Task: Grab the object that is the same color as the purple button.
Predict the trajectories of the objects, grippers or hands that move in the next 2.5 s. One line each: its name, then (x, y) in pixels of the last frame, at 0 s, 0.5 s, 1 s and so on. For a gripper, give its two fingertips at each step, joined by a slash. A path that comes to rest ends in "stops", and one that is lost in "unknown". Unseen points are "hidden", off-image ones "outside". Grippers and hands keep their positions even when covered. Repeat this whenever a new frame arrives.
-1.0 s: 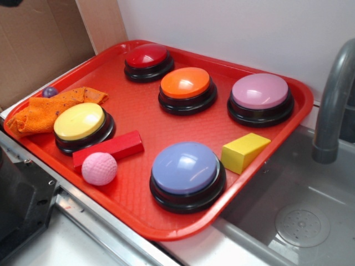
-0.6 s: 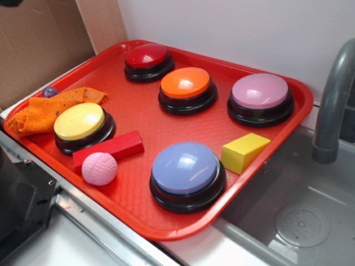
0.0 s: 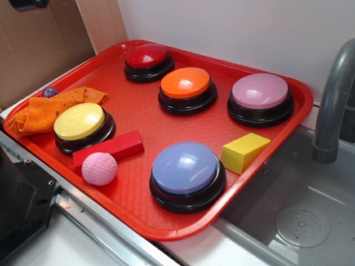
small purple ball: (50, 94) (50, 94) (50, 94) (50, 94) (51, 93) (55, 88)
robot's right gripper: outside/(37, 7) outside/(40, 28) (12, 82)/(45, 61) (37, 101)/(67, 81) (46, 102)/(72, 84) (49, 99)/(69, 87)

